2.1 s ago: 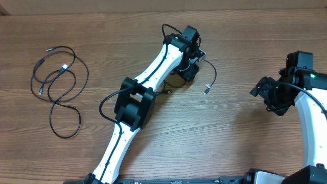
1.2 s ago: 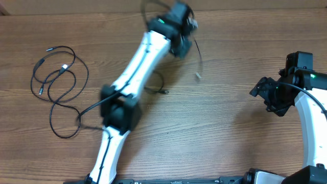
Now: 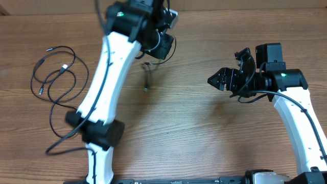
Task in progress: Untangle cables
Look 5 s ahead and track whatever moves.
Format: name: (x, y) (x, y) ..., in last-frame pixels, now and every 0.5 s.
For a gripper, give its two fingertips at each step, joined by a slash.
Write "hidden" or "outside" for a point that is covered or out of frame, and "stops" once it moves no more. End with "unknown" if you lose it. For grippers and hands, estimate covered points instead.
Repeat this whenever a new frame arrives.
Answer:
short black cable with white tag: (156, 63) (159, 74) (157, 73) (156, 73) stops
robot's left gripper: (162, 52)/(164, 53) (154, 67)/(155, 67) (126, 64)/(145, 62) (131, 58)/(151, 53) (136, 61)/(154, 56) (146, 58)/(160, 55) (152, 70)/(165, 68) (148, 72)/(163, 70) (127, 65)/(143, 62) (130, 70)/(143, 68) (133, 70)/(143, 67)

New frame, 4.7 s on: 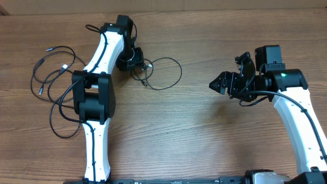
short black cable with white tag: (154, 73) (155, 73) (156, 73) (157, 74) (160, 69) (163, 54) (178, 57) (185, 63) (189, 62) (171, 66) (157, 70)
robot's left gripper: (131, 70)/(142, 67) (134, 71)/(144, 69) (136, 71)/(143, 70) (138, 74)/(140, 73) (143, 62)/(143, 61) (151, 44)/(151, 44) (178, 49)/(178, 49) (190, 47)/(190, 47) (198, 34)/(198, 34) (160, 47)/(160, 47) (119, 53)/(120, 53)
robot's right gripper: (211, 86)/(227, 91) (211, 86)/(228, 91) (211, 86)/(227, 91) (211, 86)/(228, 91) (212, 86)/(228, 91) (203, 73)/(219, 76) (188, 65)/(201, 67) (187, 71)/(197, 77) (189, 85)/(199, 92) (204, 93)/(212, 96) (208, 94)/(218, 98)

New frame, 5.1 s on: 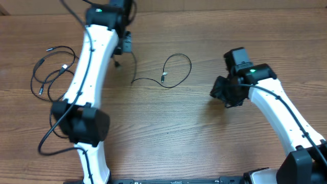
short black cable with white tag: (155, 70) (82, 87) (61, 96) (63, 99) (63, 99) (62, 99) (62, 99) (62, 99) (62, 100) (57, 98) (52, 100)
robot's left gripper: (110, 50)/(110, 50) outside outside (12, 50)/(31, 35) (76, 46)/(95, 41) (88, 66)/(103, 60) (95, 70)/(108, 63) (100, 72)/(112, 66) (104, 71)/(107, 70) (95, 67)/(95, 66) (23, 63)/(29, 58)
robot's right gripper: (213, 94)/(224, 99) (235, 94)/(245, 100) (236, 94)/(246, 100) stops

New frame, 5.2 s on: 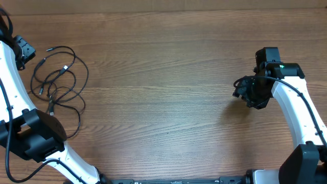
robot's left gripper: (19, 66)/(28, 59) (14, 71)/(36, 52) (49, 48)/(70, 33) (80, 77)/(103, 70) (72, 82)/(96, 76) (66, 113)/(90, 108) (71, 133)/(94, 128) stops
robot's right gripper: (235, 95)/(247, 102) (230, 92)/(251, 105) (222, 69)/(243, 78) (228, 91)/(252, 98) (239, 95)/(266, 100) (245, 104)/(275, 108) (245, 104)/(274, 108) (246, 97)/(277, 95) (245, 106)/(280, 97) (240, 103)/(276, 94) (242, 102)/(279, 94)

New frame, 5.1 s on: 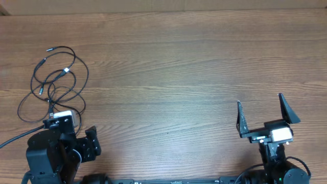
robot's left gripper: (71, 133)/(95, 128) (71, 133)/(95, 128) (71, 133)/(95, 128) (71, 133)/(95, 128) (71, 133)/(95, 128) (71, 133)/(95, 128) (71, 134)/(95, 129) (67, 116)/(91, 112) (70, 107)/(94, 105) (84, 103)/(106, 103) (92, 107)/(112, 108)
robot's right gripper: (241, 102)/(278, 94) (231, 103)/(263, 95) (229, 105)/(257, 101) (232, 104)/(260, 102) stops

